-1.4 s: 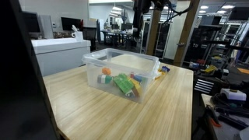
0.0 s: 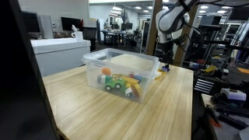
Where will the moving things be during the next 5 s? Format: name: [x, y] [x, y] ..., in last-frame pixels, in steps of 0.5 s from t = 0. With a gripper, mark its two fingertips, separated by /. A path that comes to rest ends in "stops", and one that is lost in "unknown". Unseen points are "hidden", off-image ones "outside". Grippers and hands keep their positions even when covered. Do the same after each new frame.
orange-yellow toy block: [161, 70] [159, 68] [158, 65] [153, 55] [139, 41] [133, 71] hidden hidden hidden hidden hidden
gripper: [171, 63]/[168, 68] [168, 68]/[164, 73] [166, 70]/[163, 74] [158, 54]/[154, 57] [145, 43]/[141, 43] [147, 46]/[145, 47] [156, 46]/[151, 48] [160, 61]/[155, 64] [158, 69]/[153, 73] [153, 66]/[151, 67] [159, 66]/[157, 67]

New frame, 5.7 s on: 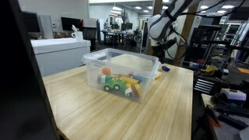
small yellow toy block: [159, 70] [159, 70] [158, 71] [158, 71] [156, 70] [145, 60] [136, 51] hidden hidden hidden hidden
gripper: [162, 64]/[158, 68] [161, 64]/[156, 69] [160, 64]/[154, 69] [163, 69]/[158, 74] [162, 71]/[159, 74] [160, 70]/[158, 72] [138, 50]/[135, 50] [140, 49]/[137, 49] [158, 52]/[153, 54] [172, 59]/[164, 63] [170, 67]/[162, 71]

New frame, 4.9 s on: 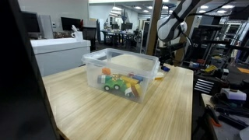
blue toy block: [166, 69] [166, 69] [163, 65] [152, 53] [141, 50] [143, 54] [154, 62] [171, 68] stops
gripper: [171, 65]/[163, 69] [168, 68]/[161, 72] [167, 68]/[163, 70] [151, 52]/[148, 53] [137, 48]/[133, 48] [142, 50]/[137, 51] [146, 48]/[139, 48] [147, 50]/[139, 51] [159, 48]/[151, 50] [173, 51]/[164, 54] [178, 57]/[169, 61]

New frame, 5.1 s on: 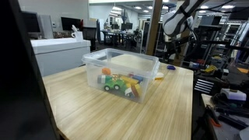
blue toy block: [171, 68] [171, 68] [171, 68] [171, 68] [168, 66] [163, 62] [146, 45] [140, 38] [140, 51] [134, 80] [134, 80]
gripper: [177, 59]/[168, 63] [175, 62]/[168, 67] [177, 63]/[171, 68] [175, 65]/[170, 70] [173, 68]/[171, 71] [166, 64]/[163, 66] [144, 44]/[141, 45] [138, 38]/[136, 38] [140, 42]/[140, 41] [148, 43]/[146, 43] [164, 53]/[161, 56]

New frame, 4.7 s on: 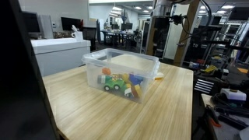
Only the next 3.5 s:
white and yellow toy block: [158, 76] [158, 76] [158, 76] [158, 76] [158, 76] [158, 76] [157, 71] [144, 51]
gripper: [157, 48]/[154, 50] [166, 58]/[164, 62] [163, 61]/[164, 66] [163, 68]/[166, 73] [158, 73]/[162, 78] [154, 76]/[158, 81] [154, 75]/[156, 77] [140, 51]/[140, 52]

